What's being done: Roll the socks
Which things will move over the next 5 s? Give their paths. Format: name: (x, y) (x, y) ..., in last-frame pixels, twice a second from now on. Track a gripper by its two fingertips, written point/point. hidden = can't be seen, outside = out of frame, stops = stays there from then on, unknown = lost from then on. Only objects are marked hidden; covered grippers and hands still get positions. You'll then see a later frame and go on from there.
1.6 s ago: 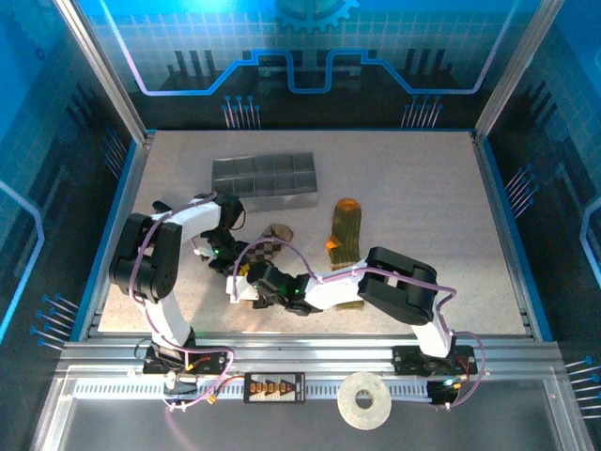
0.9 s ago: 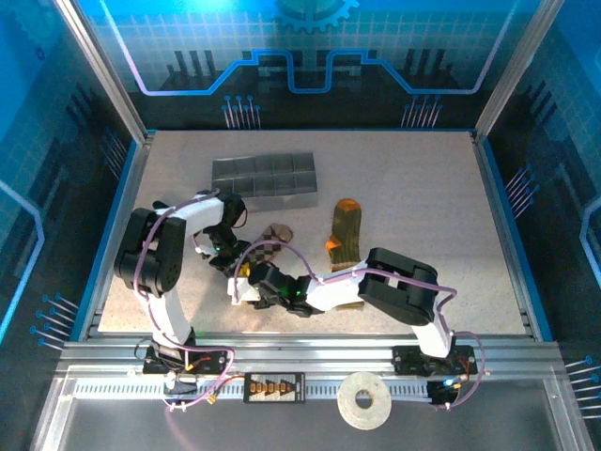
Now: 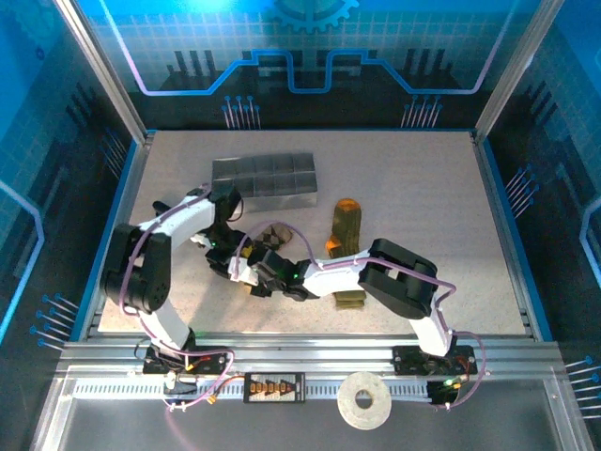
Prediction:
robot's left gripper: (232, 275)/(246, 259) (220, 275)/(231, 253) (232, 281)/(240, 262) (237, 273)/(241, 264) (238, 274)/(240, 271) (239, 273)/(241, 270) (239, 273)/(241, 270) (234, 272)/(241, 265) (220, 272)/(233, 253) (232, 268)/(241, 252) (236, 266)/(243, 256)
robot's right gripper: (250, 277)/(251, 274) (251, 275)/(251, 274) (250, 271)/(251, 270) (250, 270)/(251, 270) (275, 292)/(281, 276) (249, 282)/(252, 263) (251, 279)/(253, 268) (251, 273)/(252, 270) (251, 272)/(252, 270) (252, 267)/(253, 266) (252, 266)/(253, 265)

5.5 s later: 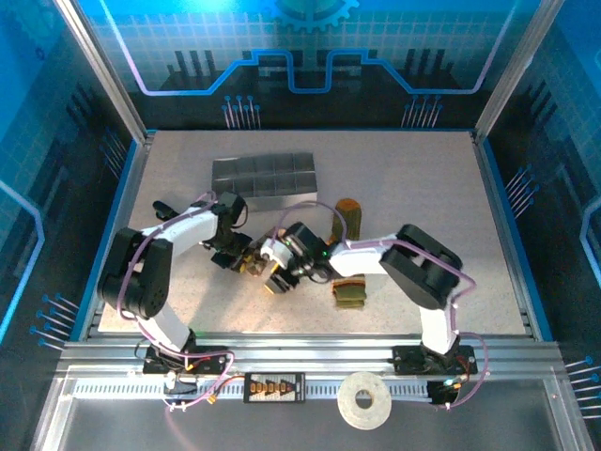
brown argyle socks: (261, 251) (267, 253) (269, 254) (269, 254) (268, 254) (268, 253) (272, 254) (274, 258) (277, 262) stops
robot's left gripper: (242, 270)/(245, 267) (246, 274)/(248, 271) (246, 273)/(248, 271) (244, 274)/(250, 268) (233, 266)/(248, 244) (233, 268)/(247, 250) (241, 260)/(253, 247) (248, 259)/(256, 253) (251, 273)/(256, 269) (253, 278)/(258, 275) (253, 277)/(258, 275)
robot's right gripper: (268, 284)/(274, 274) (255, 284)/(259, 265) (255, 278)/(257, 267) (256, 272)/(257, 270) (259, 269)/(260, 269) (263, 262)/(264, 262) (266, 262)/(266, 262) (266, 262)/(266, 262) (267, 281)/(272, 272) (274, 298)/(281, 282) (264, 284)/(273, 271)

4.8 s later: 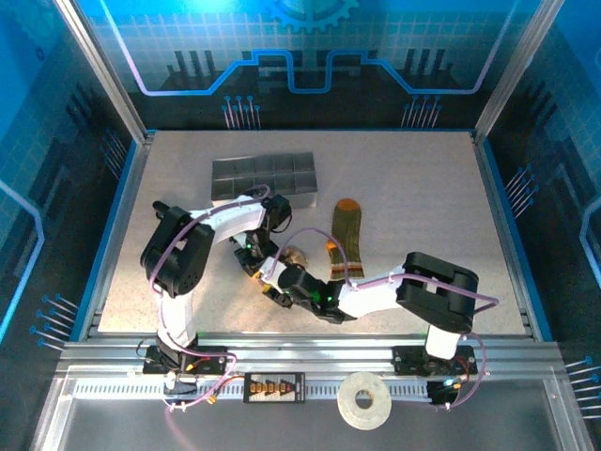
brown argyle socks: (280, 265) (280, 265) (280, 266) (279, 267) (278, 268) (278, 268) (279, 268) (264, 263) (246, 258) (258, 265) (263, 267)
robot's left gripper: (253, 277)/(258, 275) (253, 277)/(258, 275) (249, 276)/(261, 267) (250, 260)/(267, 245) (247, 269)/(264, 256) (253, 273)/(267, 264) (264, 277)/(274, 271) (256, 274)/(263, 269) (233, 260)/(236, 253) (249, 279)/(252, 273) (248, 280)/(253, 275)
robot's right gripper: (268, 284)/(278, 270) (261, 282)/(269, 272) (262, 280)/(266, 276) (268, 280)/(271, 278) (272, 281)/(275, 280) (274, 280)/(276, 280) (274, 280)/(276, 280) (269, 289)/(281, 280) (274, 275)/(282, 259) (267, 297)/(274, 280) (263, 291)/(272, 275)

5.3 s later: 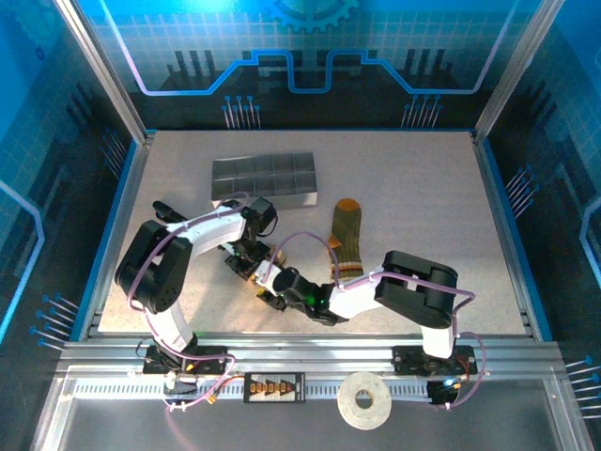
robot's left gripper: (249, 280)/(254, 275) (249, 279)/(254, 275) (249, 279)/(255, 275) (249, 279)/(255, 275) (249, 278)/(255, 275) (250, 276)/(255, 273) (246, 262)/(266, 247) (236, 274)/(254, 263) (247, 273)/(258, 267) (250, 276)/(256, 273) (256, 278)/(261, 275)
robot's right gripper: (262, 288)/(271, 274) (260, 284)/(271, 273) (261, 287)/(272, 288) (263, 276)/(272, 282) (259, 273)/(265, 278) (263, 277)/(264, 278) (266, 280)/(267, 281) (265, 280)/(266, 280) (267, 279)/(267, 279) (269, 271)/(279, 277) (278, 286)/(288, 284)

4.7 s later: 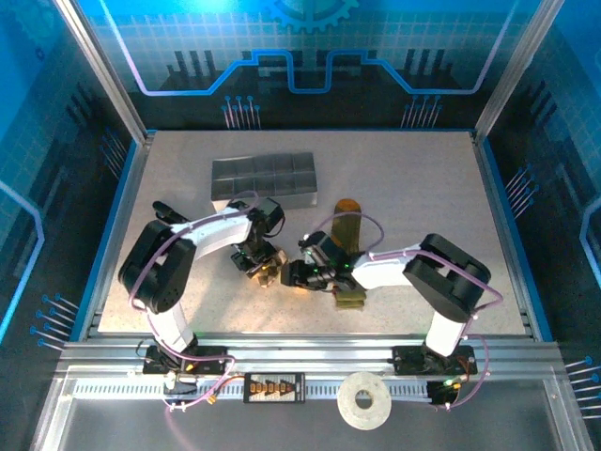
brown argyle socks: (269, 268) (271, 271) (265, 283) (263, 291) (262, 293) (261, 293) (260, 292) (259, 290) (258, 288) stops
robot's left gripper: (254, 278)/(260, 275) (257, 280)/(262, 276) (255, 292)/(259, 290) (252, 301)/(255, 298) (252, 302)/(255, 299) (252, 303)/(255, 300) (252, 303)/(255, 299) (248, 298)/(261, 278) (233, 293)/(245, 270) (241, 299)/(251, 277) (246, 297)/(255, 281)
robot's right gripper: (282, 279)/(294, 281) (264, 295)/(275, 283) (264, 293)/(270, 275) (268, 310)/(272, 293) (265, 309)/(269, 293) (260, 308)/(265, 293) (262, 303)/(264, 297) (263, 302)/(265, 297) (261, 298)/(264, 294) (259, 293)/(262, 289) (258, 290)/(261, 287)

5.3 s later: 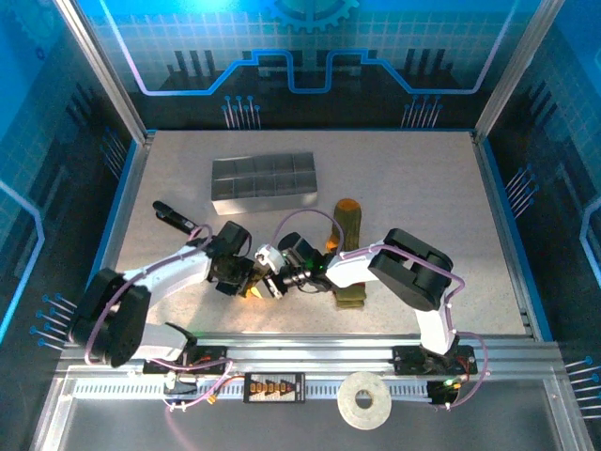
brown argyle socks: (262, 284) (263, 282) (264, 283) (262, 284) (260, 282) (258, 276) (258, 274) (260, 272) stops
robot's left gripper: (248, 293)/(252, 285) (251, 294)/(256, 287) (251, 293)/(257, 287) (252, 292)/(257, 286) (245, 293)/(260, 275) (236, 284)/(252, 257) (237, 288)/(252, 268) (246, 281)/(259, 265) (251, 277)/(258, 270) stops
robot's right gripper: (257, 290)/(260, 287) (281, 300)/(288, 287) (261, 292)/(267, 276) (263, 291)/(267, 280) (263, 288)/(263, 288) (263, 282)/(263, 282) (264, 278)/(264, 278) (268, 275)/(268, 275) (271, 276)/(275, 272) (272, 293)/(279, 277) (262, 282)/(271, 266)

